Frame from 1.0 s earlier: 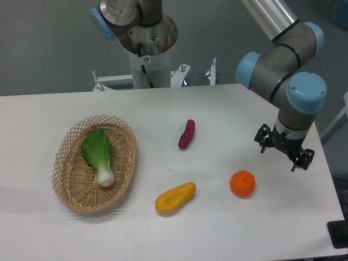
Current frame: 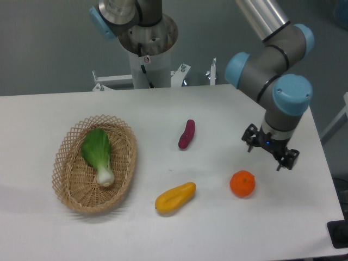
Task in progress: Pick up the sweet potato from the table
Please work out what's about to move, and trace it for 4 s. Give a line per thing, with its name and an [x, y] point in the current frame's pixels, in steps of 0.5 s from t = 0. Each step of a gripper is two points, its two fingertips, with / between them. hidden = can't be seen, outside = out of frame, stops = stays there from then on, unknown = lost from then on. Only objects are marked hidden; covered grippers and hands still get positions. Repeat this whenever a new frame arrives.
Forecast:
purple sweet potato: [187, 134] [187, 134] [187, 134] [187, 134] [186, 134] [185, 133] [193, 138] [218, 145] [253, 150]
gripper: [279, 166]/[252, 149] [242, 155]/[219, 138] [211, 155]/[190, 137] [198, 150]/[179, 132] [189, 147]/[173, 133] [185, 144]/[178, 138] [194, 149]/[187, 143] [220, 156]/[212, 150] [256, 161]/[246, 156]

